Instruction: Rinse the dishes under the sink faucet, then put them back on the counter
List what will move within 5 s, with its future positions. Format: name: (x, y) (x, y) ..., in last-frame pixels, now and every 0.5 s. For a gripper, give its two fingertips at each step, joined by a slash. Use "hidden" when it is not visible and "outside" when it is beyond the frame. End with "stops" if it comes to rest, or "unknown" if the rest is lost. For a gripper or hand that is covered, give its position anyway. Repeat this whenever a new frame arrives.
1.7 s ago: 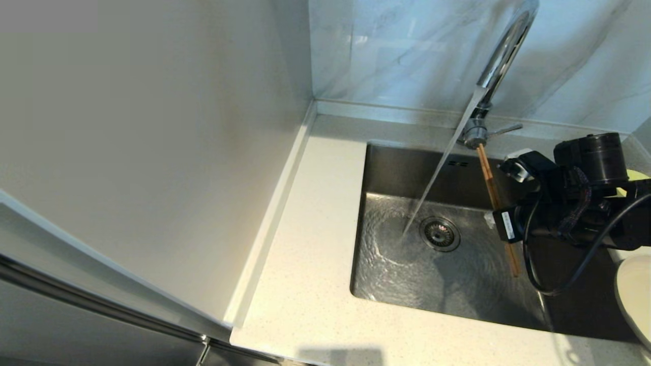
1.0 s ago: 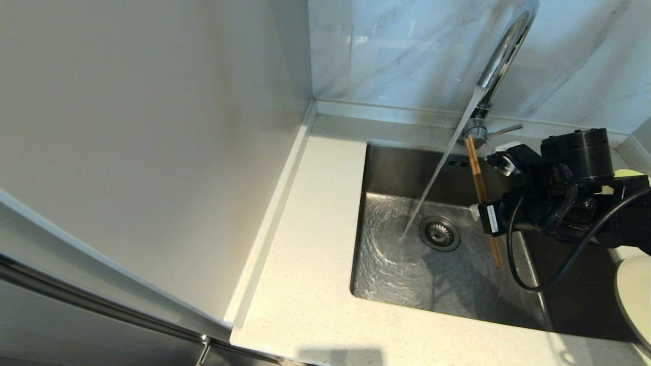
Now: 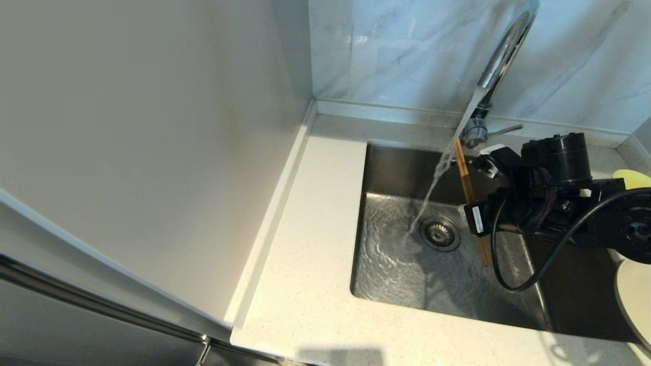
wooden chopsticks: (472, 202) (472, 203) (475, 203) (519, 199) (567, 198) (619, 165) (647, 125) (648, 130) (643, 154) (636, 169) (631, 173)
robot's right gripper: (466, 211)/(471, 209) (466, 210)/(471, 209) (469, 212)/(474, 210) (522, 197)/(528, 197) (570, 227)/(577, 225) (613, 171)/(621, 170) outside outside outside outside (647, 191)/outside

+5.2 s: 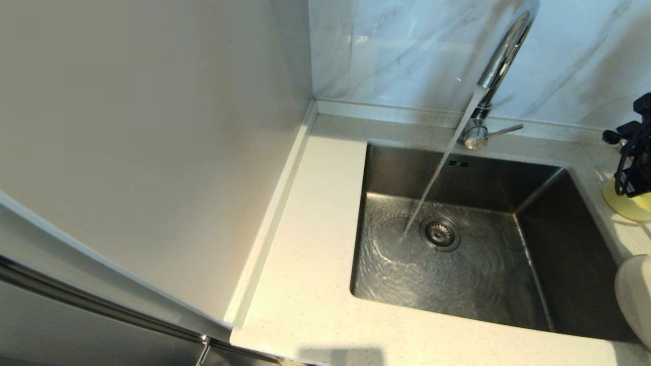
robot's right gripper: (647, 191)/outside (630, 189)/outside (626, 189)/outside (635, 176)/outside outside outside outside outside (635, 316)/outside (612, 305)/outside (619, 310)/outside

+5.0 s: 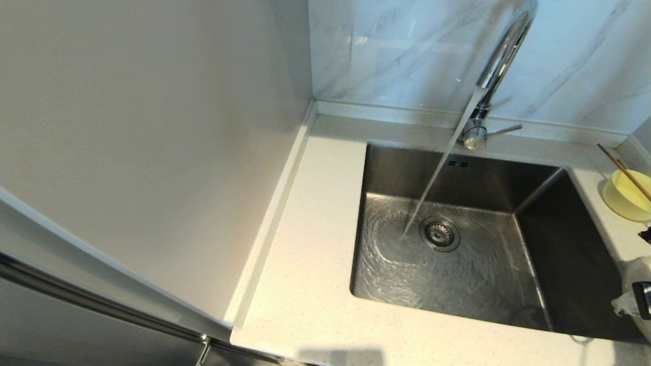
white plate: (645, 299) (650, 294) (648, 307) (608, 283) (563, 249) (498, 220) (466, 199) (462, 192) (468, 186) (475, 188) (494, 203)
robot's right gripper: (619, 310)/outside (643, 319)/(646, 319) (646, 338)/(648, 338) (608, 293)/(610, 293) (554, 251)/(555, 250) (486, 222)/(487, 222) (454, 201)/(455, 201) (445, 193)/(447, 193) (447, 185)/(448, 184) (451, 186)/(452, 185) (457, 187)/(458, 187)

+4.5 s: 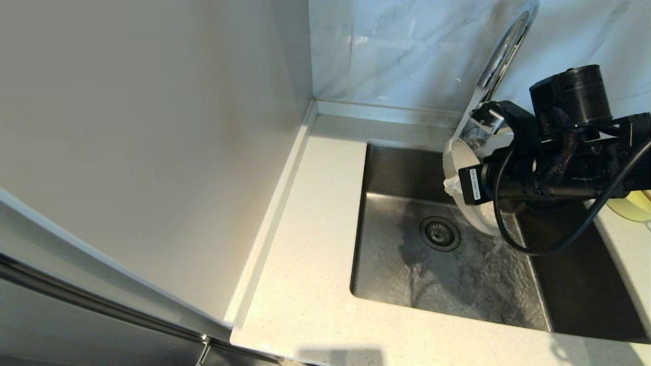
white plate: (474, 187) (493, 202) (511, 218) (530, 228) (549, 234) (571, 207) (601, 152) (556, 277) hidden hidden hidden
robot's right gripper: (450, 185)/(451, 185) (457, 187)/(458, 187) (474, 212)/(475, 212) (578, 152)/(579, 153) (633, 123)/(632, 126) (612, 151)/(611, 153) outside (582, 217)/(583, 219) outside outside outside

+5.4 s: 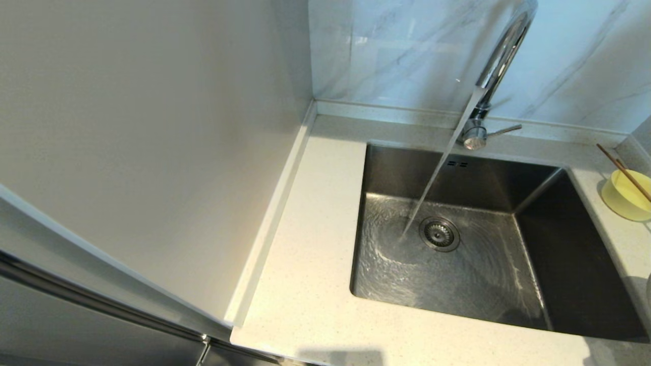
white plate: (650, 299) (650, 296) (650, 296) (647, 315) stops
robot's right gripper: outside outside outside (649, 338)/outside (638, 322)/outside (634, 286)/outside (588, 203)/(619, 243) (561, 222)/(564, 223) (548, 178)/(549, 178) (531, 167)/(533, 167) (527, 167)/(528, 167)

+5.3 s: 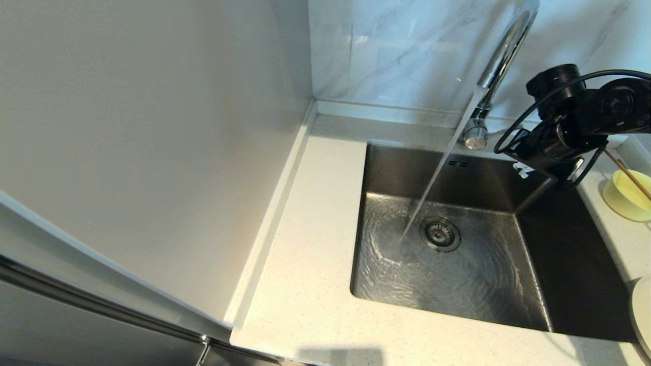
robot's right gripper: (524, 168)/(525, 169) (520, 152)/(521, 153) (517, 143)/(518, 144) (515, 143)/(516, 143) (519, 141)/(520, 142) (520, 136)/(520, 137) (519, 124)/(520, 125) (507, 121)/(508, 122) (519, 121)/(520, 122) (567, 129)/(568, 130) outside

